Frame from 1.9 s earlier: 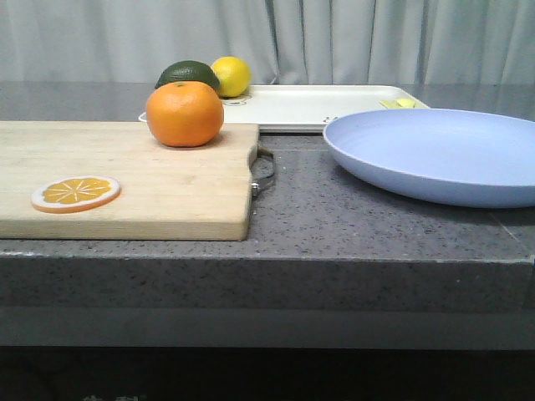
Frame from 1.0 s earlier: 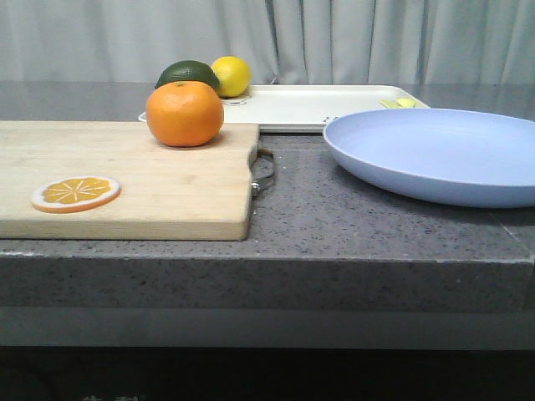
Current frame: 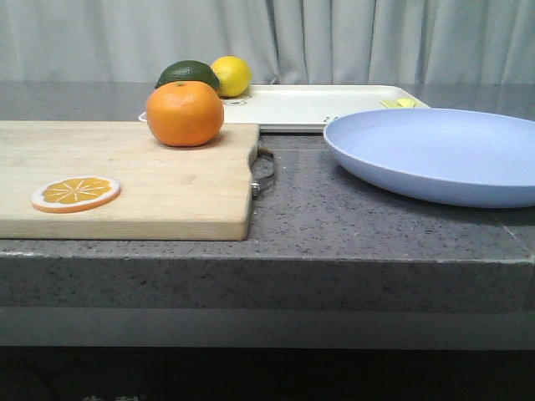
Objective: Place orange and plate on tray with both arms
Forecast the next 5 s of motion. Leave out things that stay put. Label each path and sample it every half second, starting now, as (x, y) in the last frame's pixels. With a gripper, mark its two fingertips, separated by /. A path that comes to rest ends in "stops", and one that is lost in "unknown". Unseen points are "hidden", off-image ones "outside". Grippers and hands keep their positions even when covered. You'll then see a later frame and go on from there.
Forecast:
whole orange: (185, 114) (185, 114) (185, 114) (185, 114) (185, 114) (194, 106) (297, 57) (429, 122) (437, 134) stops
left gripper: outside outside outside (62, 37)/(150, 48) (146, 90)/(223, 109) (162, 105)/(239, 130) (263, 56)/(348, 80) (392, 117)/(481, 150) (394, 110)/(491, 136) outside outside

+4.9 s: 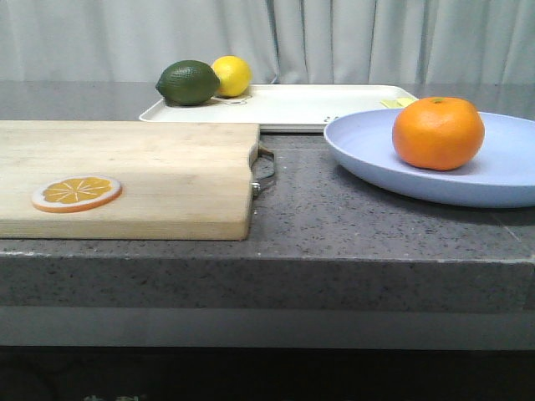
whole orange: (437, 134) (437, 134) (437, 134) (437, 134) (429, 130) (419, 126) (397, 75) (348, 75) (298, 83) stops
light blue plate: (456, 157) (456, 157) (456, 157) (456, 157) (448, 153) (438, 147) (414, 98) (364, 93) (312, 96) stops
right gripper: outside outside outside outside outside outside (526, 90)/(533, 103) (458, 91)/(466, 102) (385, 93)/(393, 101) (381, 94)/(392, 102) (382, 79)/(402, 90)

